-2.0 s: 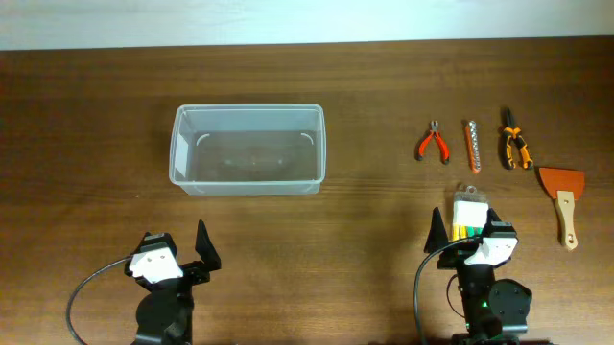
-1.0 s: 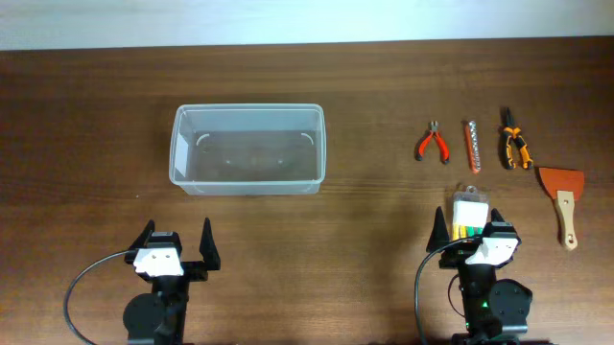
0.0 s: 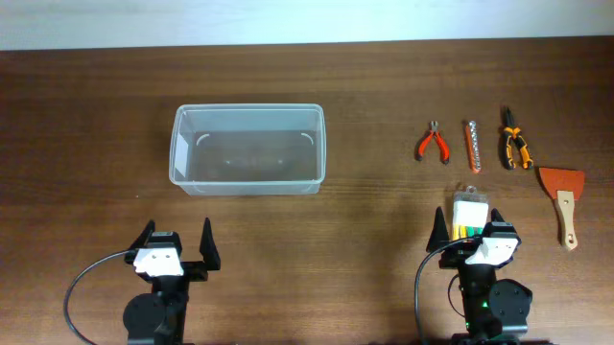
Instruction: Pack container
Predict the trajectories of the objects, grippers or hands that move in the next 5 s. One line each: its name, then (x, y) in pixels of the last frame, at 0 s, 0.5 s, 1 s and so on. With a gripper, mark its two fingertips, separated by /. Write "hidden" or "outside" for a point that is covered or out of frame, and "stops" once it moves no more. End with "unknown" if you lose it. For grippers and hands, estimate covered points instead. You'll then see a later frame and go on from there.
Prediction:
robot's left gripper: (152, 222)/(203, 220) (152, 222)/(204, 220) (146, 222)/(198, 217) (149, 224)/(204, 224) (140, 132)/(199, 137) (141, 125)/(197, 128) (136, 124)/(192, 127) (135, 126)/(192, 129) (136, 133)/(192, 135) (142, 141)/(196, 143) (145, 146)/(198, 148)
robot's right gripper: (441, 210)/(491, 211) (441, 210)/(491, 211) (426, 213)/(476, 206) (424, 215)/(473, 206) (418, 166)/(464, 165) (378, 160)/(430, 159) (346, 135)/(394, 132) (323, 132)/(369, 129) (328, 133)/(376, 136) (315, 139)/(363, 137) (314, 151)/(359, 146)

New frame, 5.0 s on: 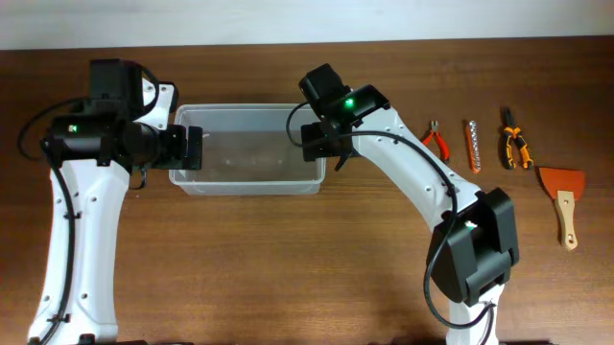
clear plastic container: (248, 149) (248, 149) (248, 149) (248, 149) (249, 149) (256, 149) (264, 151) (297, 146) (324, 157) (317, 156) (315, 166)
robot's right gripper: (314, 151)/(359, 146) (315, 152)/(359, 147) (314, 148)/(358, 143) (312, 145)/(356, 140) (317, 151)/(351, 147) (329, 149)/(338, 148) (333, 148)/(334, 148) (380, 141)/(380, 141) (398, 157)/(398, 156) (388, 160)/(389, 160) (388, 169)/(388, 169)

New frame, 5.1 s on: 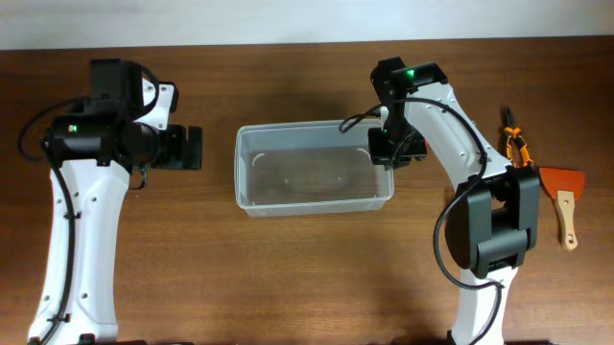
robot's right gripper: (388, 169)/(389, 169) (388, 170)/(388, 170) (392, 171)/(393, 171) (392, 171)/(393, 171) (389, 172)/(397, 172) (384, 167)/(397, 166) (381, 154)/(394, 153) (449, 88)/(501, 93) (478, 101)/(528, 111) (453, 123)/(497, 121) (433, 137)/(472, 131)

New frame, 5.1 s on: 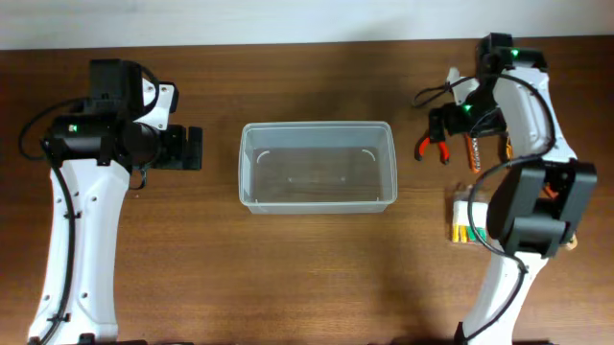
robot's right gripper: (431, 141)/(469, 135) (428, 144)/(466, 139) (429, 142)/(468, 141) (451, 121)/(495, 123) (472, 113)/(516, 111) (461, 123)/(502, 123) (456, 132)/(495, 132) (453, 137)/(492, 137) (452, 141)/(491, 140) stops

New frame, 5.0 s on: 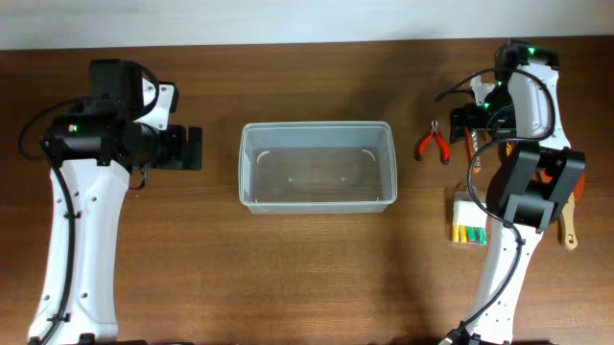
orange bit holder strip: (473, 147) (473, 147) (473, 147) (473, 147) (473, 147) (473, 147) (473, 147) (473, 147) (474, 145) (476, 119) (406, 103)
robot's right gripper: (452, 141)/(490, 140) (453, 139)/(491, 139) (454, 139)/(493, 139) (454, 138)/(493, 138) (451, 145)/(490, 146) (452, 143)/(490, 143) (461, 142)/(480, 142) (468, 142)/(474, 142) (469, 147)/(473, 147) (472, 112)/(476, 112) (399, 81)/(403, 79)

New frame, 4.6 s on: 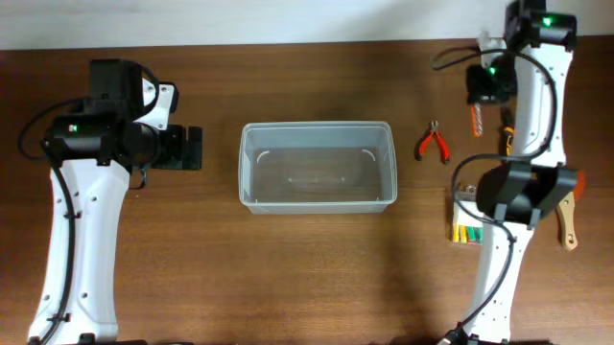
orange bit holder strip: (476, 108) (389, 102) (326, 121) (322, 149) (331, 163) (337, 171) stops
robot's right gripper: (468, 100)/(473, 100) (377, 84)/(382, 82) (302, 108)/(306, 104) (309, 144)/(312, 141) (325, 155)/(329, 150) (332, 158)/(337, 155) (333, 138)/(342, 136) (462, 83)/(505, 95) (462, 100)/(508, 101) (434, 126)/(473, 117) (433, 140)/(470, 131)

